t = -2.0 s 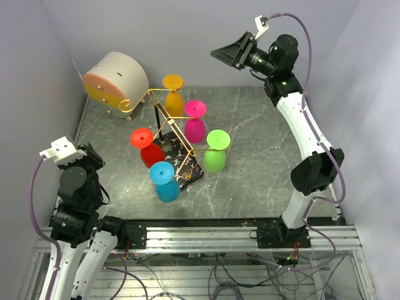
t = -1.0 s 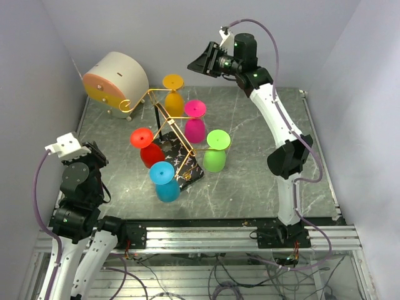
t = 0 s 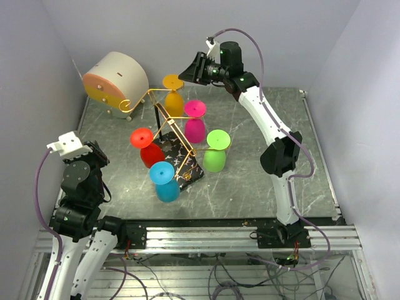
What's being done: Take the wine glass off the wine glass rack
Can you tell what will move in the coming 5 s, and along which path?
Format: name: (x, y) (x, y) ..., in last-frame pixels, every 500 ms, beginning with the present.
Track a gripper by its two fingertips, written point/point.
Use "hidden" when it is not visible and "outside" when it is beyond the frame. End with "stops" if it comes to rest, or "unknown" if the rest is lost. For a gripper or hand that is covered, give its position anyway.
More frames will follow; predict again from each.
orange wine glass: (174, 99) (173, 99) (174, 99) (174, 99) (174, 99) (177, 96) (178, 91) (186, 88) (184, 89) (182, 88) (180, 89)
robot's right gripper: (179, 78)/(184, 79) (178, 78)/(183, 79) (179, 77)/(184, 79) (176, 78)/(181, 79) (176, 78)/(180, 79) (173, 81)/(176, 82) (175, 81)/(176, 82) (184, 80)/(185, 80) (184, 81)/(184, 81) (180, 79)/(181, 79) (180, 81)/(180, 81)

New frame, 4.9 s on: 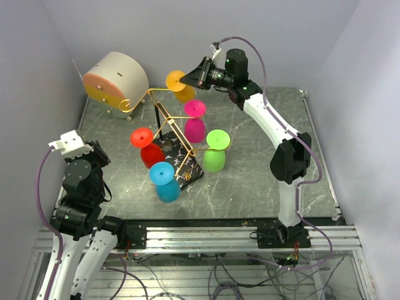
orange wine glass: (181, 89) (176, 91) (175, 85) (183, 72) (243, 59) (246, 82) (230, 92) (216, 101) (213, 108) (213, 108) (213, 104)
robot's left gripper: (90, 143)/(96, 140) (90, 143)/(96, 140) (90, 143)/(96, 140) (92, 140)/(112, 134) (147, 90)/(154, 90) (199, 107)/(202, 103) (196, 119)/(199, 114) (196, 125)/(199, 119) (197, 123)/(197, 123) (199, 117)/(199, 117) (196, 107)/(196, 107)
robot's right gripper: (180, 81)/(180, 81) (177, 82)/(177, 83) (171, 79)/(172, 80) (179, 70)/(180, 70) (240, 64)/(241, 64) (225, 112)/(225, 112) (213, 117)/(214, 116) (202, 129)/(202, 128) (199, 131)/(200, 130) (214, 140)/(223, 132) (238, 134)/(239, 133)

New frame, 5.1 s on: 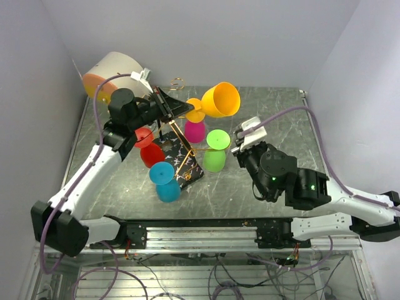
orange wine glass: (212, 104) (196, 117) (193, 129) (191, 133) (202, 103) (214, 72) (254, 87) (274, 102) (273, 114) stops
robot's left gripper: (193, 107)/(193, 107) (169, 114)/(169, 114) (167, 122)/(167, 122) (164, 123)/(164, 123) (165, 125)/(165, 125) (145, 111)/(154, 111) (122, 119)/(133, 117) (119, 134)/(129, 132) (112, 136)/(123, 134) (107, 138)/(124, 134) (106, 139)/(123, 134)
robot's right gripper: (237, 133)/(238, 133) (230, 146)/(239, 141) (228, 142)/(239, 136) (218, 134)/(230, 127) (210, 130)/(213, 128) (232, 73)/(233, 72) (290, 80)/(291, 81) (286, 105)/(287, 106) (283, 118)/(284, 118) (282, 115)/(286, 116) (270, 81)/(276, 85)

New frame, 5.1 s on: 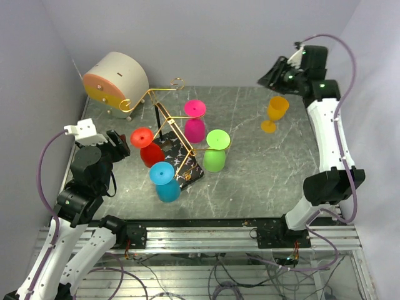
pink wine glass: (195, 124) (195, 124) (195, 124) (196, 123) (196, 122) (198, 116) (203, 115) (203, 117) (198, 117) (191, 108) (216, 87)
robot's left gripper: (106, 139)/(123, 134) (104, 140)/(121, 135) (104, 140)/(121, 135) (104, 140)/(121, 135) (105, 140)/(122, 135) (105, 140)/(122, 136) (105, 140)/(122, 136) (106, 140)/(123, 136) (106, 140)/(123, 136) (107, 139)/(123, 136) (123, 124)/(142, 119)
robot's right gripper: (259, 82)/(264, 85) (203, 99)/(207, 102) (202, 99)/(206, 101) (199, 103)/(202, 104) (197, 104)/(200, 105) (196, 106)/(197, 106) (200, 106)/(200, 106) (205, 107)/(205, 108) (200, 111)/(200, 111) (191, 100)/(191, 100) (208, 86)/(209, 86)

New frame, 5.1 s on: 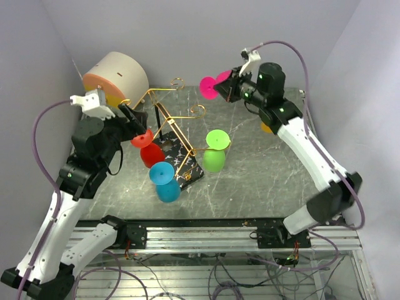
pink wine glass: (219, 84) (218, 89) (214, 98) (219, 96) (211, 103) (212, 111) (206, 107) (194, 110) (189, 114) (192, 113) (196, 108)
robot's left gripper: (127, 118)/(146, 113) (172, 107)/(184, 102) (188, 119)/(193, 112) (187, 121)/(192, 113) (188, 124)/(193, 116) (192, 120)/(192, 120) (183, 113)/(183, 113) (165, 113)/(165, 113) (160, 117)/(160, 117) (164, 115)/(164, 115) (168, 111)/(168, 111)
robot's right gripper: (213, 87)/(214, 86) (208, 109)/(209, 108) (201, 125)/(201, 124) (203, 123)/(203, 122) (196, 131)/(197, 131) (195, 135)/(203, 128) (233, 126)/(236, 124) (251, 86)/(252, 85) (229, 92)/(235, 89) (220, 100)/(224, 97) (213, 102)/(216, 99)

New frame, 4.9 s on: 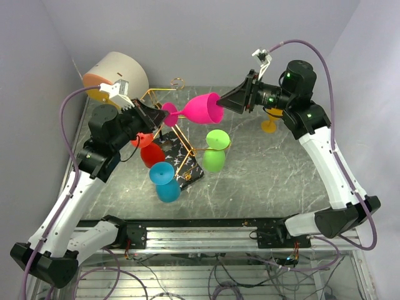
pink wine glass: (195, 111) (197, 101) (261, 37) (290, 69) (301, 96) (294, 114) stops
robot's left gripper: (167, 112)/(167, 112) (166, 108)/(173, 107) (144, 105)/(153, 104) (119, 124)/(129, 123) (116, 131)/(126, 129) (109, 134)/(119, 131) (110, 135)/(120, 132) (112, 135)/(122, 132) (110, 136)/(120, 133) (102, 139)/(112, 135) (102, 139)/(112, 135)
robot's right gripper: (217, 102)/(220, 98) (216, 95)/(216, 95) (277, 39)/(278, 39) (306, 83)/(306, 83) (314, 98)/(315, 99) (306, 117)/(307, 118) (303, 113)/(310, 117) (282, 73)/(286, 76) (180, 103)/(184, 103) (155, 123)/(159, 123) (147, 132)/(151, 131)

